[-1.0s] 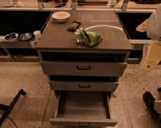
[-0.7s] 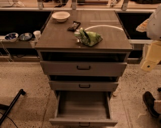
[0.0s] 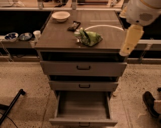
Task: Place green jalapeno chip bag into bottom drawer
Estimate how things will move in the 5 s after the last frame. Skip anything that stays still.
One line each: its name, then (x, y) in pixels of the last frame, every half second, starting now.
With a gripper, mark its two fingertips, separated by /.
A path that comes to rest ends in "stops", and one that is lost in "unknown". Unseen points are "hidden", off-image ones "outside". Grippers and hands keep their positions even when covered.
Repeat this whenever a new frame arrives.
green jalapeno chip bag: (89, 38) (89, 38) (89, 38) (89, 38) (89, 38) (85, 36) (85, 33) (84, 37) (83, 43) (80, 58) (78, 74)
robot gripper with yellow fingers: (123, 55)/(122, 51) (102, 45)/(101, 41) (92, 46)/(92, 41) (89, 48)/(90, 41) (88, 46)/(89, 40) (90, 41)/(90, 38) (93, 37)/(92, 34) (93, 41)/(92, 38) (92, 46)/(91, 43) (89, 60)/(89, 57) (86, 75)/(86, 73)

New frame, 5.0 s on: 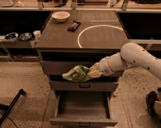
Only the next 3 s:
green jalapeno chip bag: (78, 74) (73, 85) (69, 96) (71, 97) (78, 97) (79, 103) (80, 106)
robot gripper with yellow fingers: (86, 75)/(86, 73) (81, 86)/(81, 84) (76, 97)/(76, 95) (78, 98)/(78, 96) (84, 99)/(85, 97) (84, 106)/(85, 104) (84, 108)/(85, 106)

